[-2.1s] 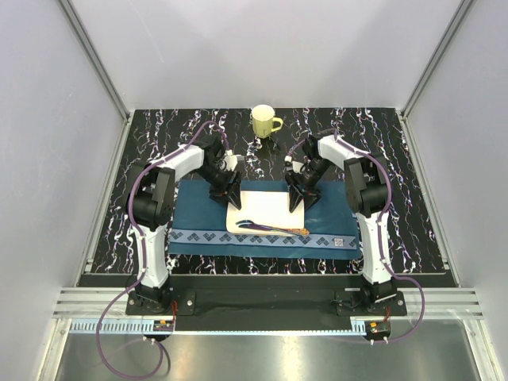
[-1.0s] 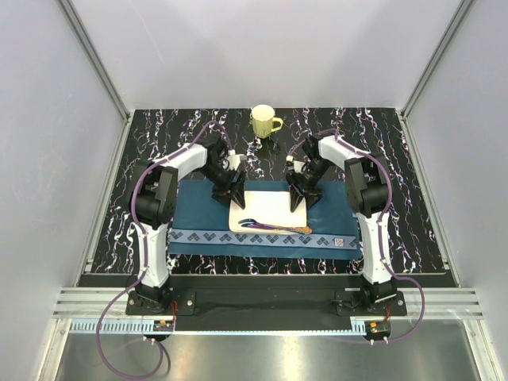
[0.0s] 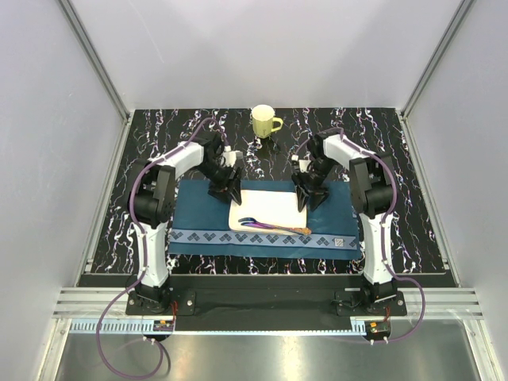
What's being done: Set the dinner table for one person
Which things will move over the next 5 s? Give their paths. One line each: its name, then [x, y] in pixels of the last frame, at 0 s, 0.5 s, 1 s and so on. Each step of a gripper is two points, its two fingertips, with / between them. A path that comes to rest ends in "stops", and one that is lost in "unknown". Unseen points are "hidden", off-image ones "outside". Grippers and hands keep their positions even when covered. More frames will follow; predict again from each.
robot's left gripper: [228, 203]/[241, 203] [227, 202]/[239, 202] [229, 202]/[236, 202] [231, 202]/[234, 202] [232, 202]/[232, 202] [232, 202]/[232, 202] [231, 202]/[231, 202] [231, 202]/[231, 202] [230, 203]/[230, 203] [228, 205]/[228, 205] [227, 207]/[227, 207]
robot's right gripper: [300, 211]/[312, 211] [304, 208]/[314, 209] [304, 207]/[309, 207] [304, 206]/[305, 206] [303, 206]/[305, 206] [303, 206]/[304, 206] stops

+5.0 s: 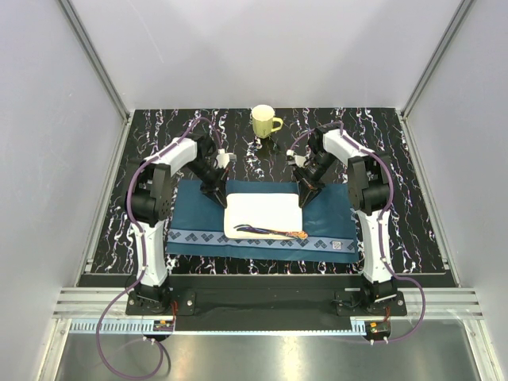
robot's left gripper: [227, 207]/[227, 207] [227, 206]/[227, 206] [232, 202]/[232, 202] [231, 206]/[236, 206] [226, 203]/[233, 203] [214, 198]/[232, 200] [203, 193]/[225, 195] [206, 186]/[228, 191] [211, 200]/[231, 206] [216, 206]/[234, 211] [218, 204]/[236, 208]
robot's right gripper: [299, 207]/[300, 207] [300, 207]/[301, 207] [302, 213]/[305, 213] [297, 212]/[305, 212] [309, 219]/[317, 220] [316, 196]/[329, 198] [322, 174]/[341, 184] [312, 183]/[329, 191] [309, 197]/[324, 205] [309, 204]/[321, 212] [295, 215]/[305, 221]

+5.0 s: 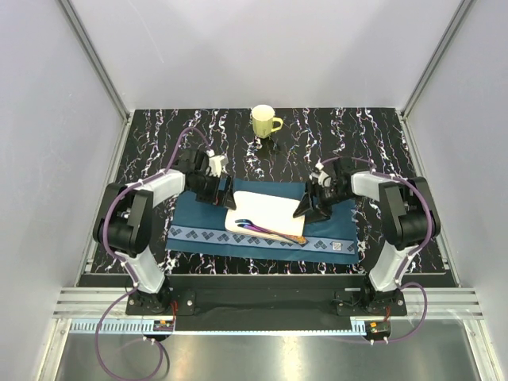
robot's left gripper: [218, 204]/[236, 208] [222, 201]/[240, 204] [221, 203]/[239, 209] [216, 209]/[235, 215] [215, 211]/[234, 217] [219, 207]/[235, 212] [228, 207]/[236, 209] stops

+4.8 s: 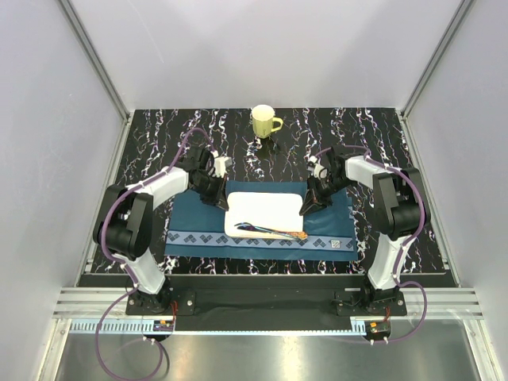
robot's left gripper: [228, 209]/[229, 209] [228, 210]/[228, 210] [228, 212]/[228, 212] [227, 214]/[227, 214] [227, 215]/[227, 215] [224, 216]/[224, 216] [224, 216]/[224, 216] [223, 218]/[232, 220] [217, 216]/[232, 218] [205, 198]/[220, 202] [195, 201]/[204, 205]
robot's right gripper: [300, 213]/[301, 214] [300, 216]/[300, 216] [300, 217]/[300, 218] [299, 217]/[300, 218] [299, 218]/[300, 219] [296, 222]/[297, 222] [287, 220]/[296, 224] [285, 219]/[296, 224] [293, 211]/[304, 216] [320, 197]/[320, 197] [333, 211]/[333, 211]

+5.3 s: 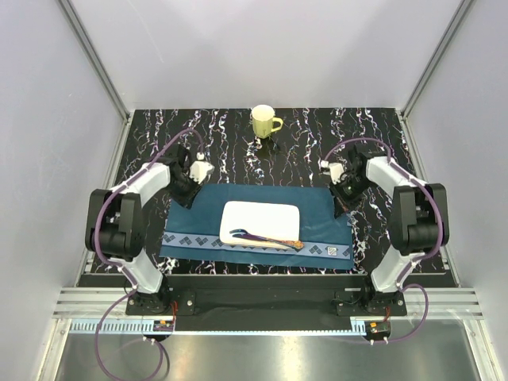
iridescent utensil with ornate gold handle: [268, 240] [268, 240] [268, 240] [273, 238] [276, 236] [276, 236] [277, 235] [276, 235] stops
robot's left gripper: [188, 205]/[191, 208] [175, 202]/[186, 215] [173, 195]/[188, 213] [174, 186]/[193, 203] [181, 195]/[197, 210] [181, 193]/[197, 210] [180, 192]/[196, 210] [177, 190]/[194, 208] [175, 184]/[191, 203] [176, 180]/[190, 200] [176, 179]/[191, 199]
robot's right gripper: [335, 217]/[335, 217] [336, 223]/[336, 223] [337, 222]/[337, 222] [340, 212]/[340, 212] [340, 211]/[340, 211] [340, 211]/[341, 211] [340, 195]/[347, 193] [341, 185]/[349, 182] stops

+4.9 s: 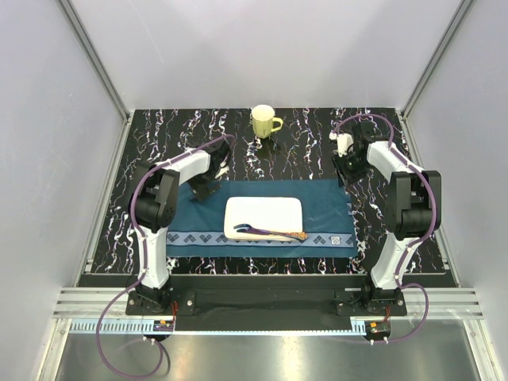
robot's left gripper: [176, 179]/[190, 199] [173, 156]/[196, 173] [177, 161]/[200, 176] [209, 142]/[227, 164] [217, 157]/[234, 178] [242, 182]/[244, 204] [260, 199]/[260, 219] [259, 211]/[258, 230] [259, 219]/[258, 235] [261, 220]/[261, 232] [262, 222]/[262, 231]
robot's right gripper: [340, 185]/[347, 182] [330, 171]/[352, 166] [345, 162]/[364, 154] [321, 175]/[331, 158] [310, 167]/[321, 158] [337, 155]/[352, 148] [336, 148]/[352, 140] [336, 141]/[352, 133] [336, 136]/[353, 128] [335, 134]/[351, 127] [332, 133]/[348, 125]

